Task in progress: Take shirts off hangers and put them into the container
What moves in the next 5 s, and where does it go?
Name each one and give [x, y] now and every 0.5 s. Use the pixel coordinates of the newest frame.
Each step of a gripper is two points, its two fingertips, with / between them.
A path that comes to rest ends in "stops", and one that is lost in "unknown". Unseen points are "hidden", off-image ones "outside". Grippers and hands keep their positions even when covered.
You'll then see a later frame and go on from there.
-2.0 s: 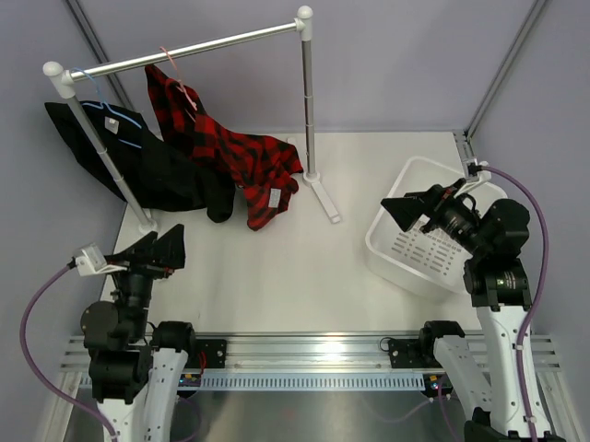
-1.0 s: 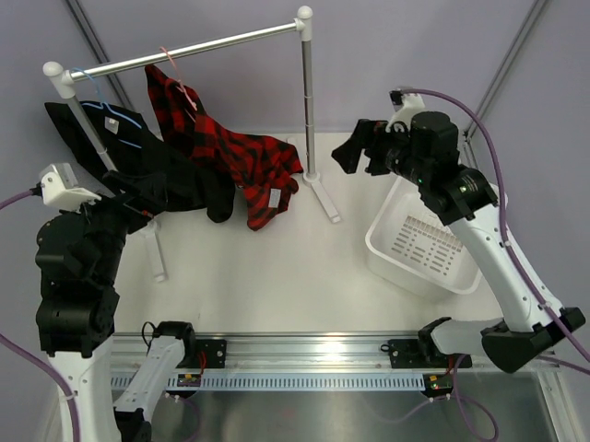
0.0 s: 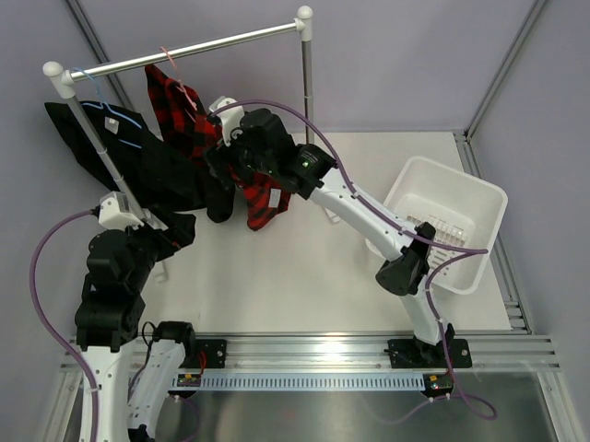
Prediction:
red plaid shirt: [230, 152] [228, 152] [225, 151] [226, 147] [233, 153] [268, 209] [269, 243] [261, 243] [256, 242] stops
pink hanger: [187, 103] [186, 103] [184, 103] [190, 95] [204, 97] [243, 175] [231, 215] [219, 219] [213, 222] stops
black shirt: [143, 166] [143, 166] [143, 166] [143, 166] [144, 166] [152, 166] [174, 174] [172, 175] [170, 177] stops
robot's left gripper: [163, 230]/[192, 215] [169, 232]/[198, 220] [174, 237]/[203, 225] [181, 236]/[209, 226] [173, 216]/[203, 214] [180, 182]/[208, 191] [198, 181]/[220, 190] [211, 184]/[225, 190] [213, 190]/[214, 191] [209, 187]/[210, 188] [208, 189]/[209, 189]
robot's right gripper: [212, 173]/[236, 149] [212, 157]/[230, 138] [222, 136]/[222, 135] [223, 133]/[224, 133] [244, 136]/[244, 135] [278, 211]/[279, 210] [269, 247]/[270, 246] [258, 249]/[259, 248] [248, 257]/[268, 237] [297, 269]/[315, 249] [312, 256]/[312, 256]

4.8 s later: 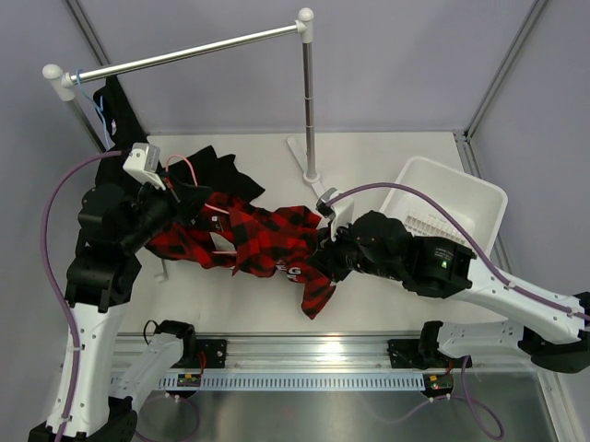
red plaid shirt: [252, 241] [260, 244] [272, 247] [287, 251] [291, 253] [300, 257] [298, 259] [282, 275] [269, 286] [264, 290] [264, 290]
pink hanger: [208, 224] [217, 222] [225, 222] [234, 223] [234, 247] [242, 263] [248, 267] [249, 260] [246, 256] [246, 257] [246, 262]
black shirt: [169, 180] [169, 184] [169, 186] [169, 186] [171, 189] stops
robot's left gripper: [208, 188]/[209, 188] [209, 190]/[210, 190] [217, 187]/[218, 187] [221, 200]/[222, 201] [207, 232]/[208, 233] [216, 252]/[217, 254] [217, 261]/[218, 263] [204, 249]/[205, 251] [213, 228]/[214, 229] [229, 232]/[230, 233] [233, 235]/[234, 236]
robot's right gripper: [307, 260]/[309, 258] [333, 244]/[333, 244] [398, 234]/[398, 234] [399, 229]/[399, 229] [391, 208]/[392, 208] [401, 197]/[401, 197] [395, 172]/[395, 172] [359, 217]/[359, 217] [338, 207]/[378, 198] [344, 228]/[368, 202] [317, 278]/[321, 263]

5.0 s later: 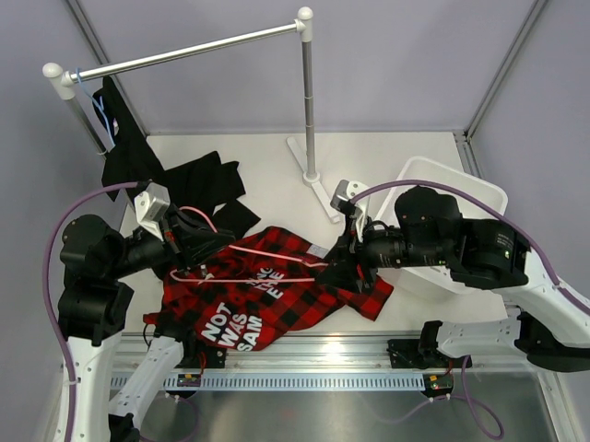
red plaid shirt: [264, 290] [264, 290] [264, 290] [264, 290] [264, 290] [264, 290] [264, 290] [264, 290] [263, 286] [266, 280] [302, 199]
pink hanger: [246, 262] [250, 248] [276, 164] [288, 108] [289, 73] [285, 70] [280, 75] [276, 76] [273, 78] [279, 79] [273, 80]
robot's left gripper: [233, 234]/[234, 236] [232, 236]/[233, 238] [184, 201]/[212, 229] [197, 228]/[225, 236] [201, 236]/[228, 244] [201, 237]/[228, 244] [189, 240]/[219, 239] [193, 245]/[222, 241] [194, 245]/[223, 243] stops
robot's right gripper: [315, 279]/[322, 260] [316, 278]/[316, 278] [325, 231]/[325, 231] [302, 134]/[302, 134] [303, 120]/[303, 120] [305, 127]/[308, 127] [286, 198]/[321, 182] [263, 313]/[286, 289] [263, 316]/[287, 295] [279, 293]/[279, 293] [305, 177]/[306, 177]

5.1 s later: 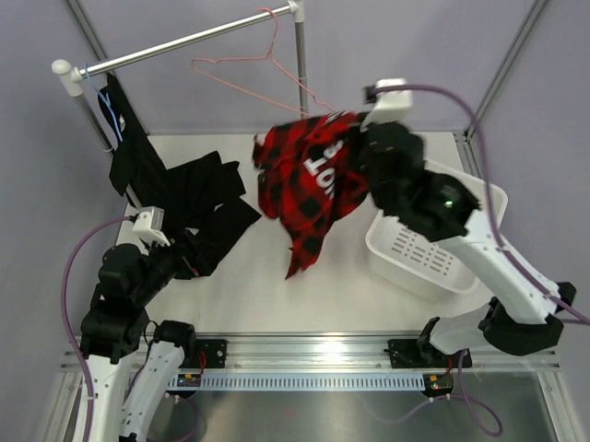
red plaid shirt: [311, 177] [452, 127] [452, 124] [447, 133] [422, 184] [413, 210] [415, 221] [420, 227] [423, 233] stops
pink hanger: [270, 81] [293, 70] [288, 78] [282, 84] [284, 82] [273, 79] [269, 78] [272, 79] [275, 79] [269, 81] [268, 84]
robot's left gripper: [196, 247]/[224, 245] [198, 247]/[225, 246] [200, 248]/[227, 247] [201, 247]/[228, 246] [201, 247]/[228, 246] [202, 250]/[229, 249] [203, 251]/[230, 251] [204, 251]/[230, 251] [203, 253]/[230, 252] [201, 255]/[228, 256] [158, 246]/[189, 249]
robot's right gripper: [353, 135]/[353, 135] [487, 86]/[488, 86] [461, 111]/[461, 111] [526, 59]/[526, 59] [459, 130]/[459, 130] [452, 197]/[453, 197] [468, 212]/[468, 212] [494, 226]/[495, 227] [432, 208]/[447, 214] [411, 202]/[449, 214] [330, 204]/[370, 199]

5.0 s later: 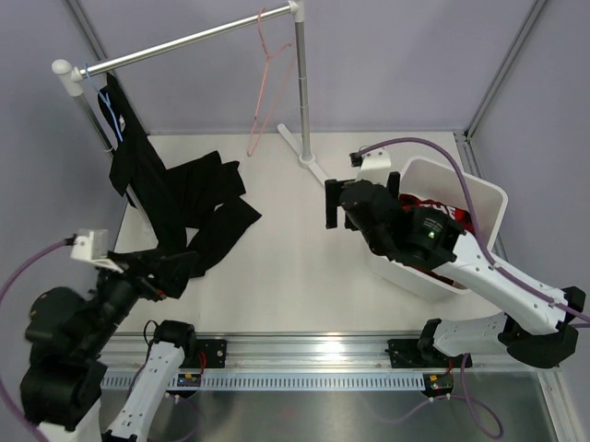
black shirt: [179, 193] [179, 193] [179, 193] [179, 193] [177, 194] [183, 200] [192, 206] [194, 205] [191, 210] [194, 231] [211, 259]
blue hanger: [112, 118] [112, 118] [112, 118] [112, 118] [110, 117] [117, 122] [140, 125] [145, 125] [148, 116] [165, 125] [207, 180]
robot's left gripper: [166, 249]/[196, 252] [94, 210]/[136, 197] [115, 199]/[155, 184] [122, 199]/[153, 187] [139, 183]/[139, 183] [127, 183]/[128, 183] [139, 177]/[140, 177] [134, 174]/[135, 174] [127, 159]/[128, 159] [118, 172]/[118, 172] [147, 223]/[147, 223]
robot's right gripper: [332, 203]/[372, 198] [325, 215]/[365, 206] [340, 218]/[380, 210] [338, 220]/[377, 212] [338, 222]/[377, 214] [338, 222]/[377, 214] [338, 222]/[377, 214] [338, 222]/[377, 214] [336, 224]/[374, 216] [330, 227]/[368, 218] [310, 221]/[347, 205]

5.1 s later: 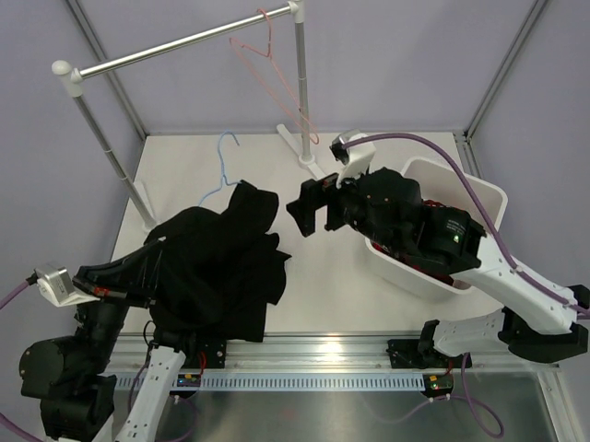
black shirt: [218, 267] [227, 272] [229, 276] [231, 278] [232, 279] [236, 279] [247, 270] [255, 267] [267, 262] [282, 256] [289, 256]
blue hanger: [221, 201] [236, 216] [242, 221] [248, 225] [252, 229] [259, 227] [271, 205] [282, 196] [299, 187] [325, 180] [337, 181]
robot's left gripper: [159, 240]/[160, 240] [170, 257]/[171, 257] [173, 257]/[173, 257] [179, 259]/[180, 259] [181, 262]/[181, 262] [178, 260]/[186, 267] [199, 264]/[216, 285] [212, 267]/[225, 279] [206, 265]/[206, 265] [198, 266]/[199, 266] [216, 262]/[216, 262]
robot's right gripper: [289, 205]/[325, 187] [242, 205]/[277, 185] [242, 204]/[275, 184] [237, 199]/[268, 181] [242, 200]/[260, 190] [257, 195]/[257, 195] [270, 166]/[270, 166] [283, 155]/[284, 155] [317, 143]/[317, 143] [371, 150]/[372, 150] [381, 148]/[381, 148]

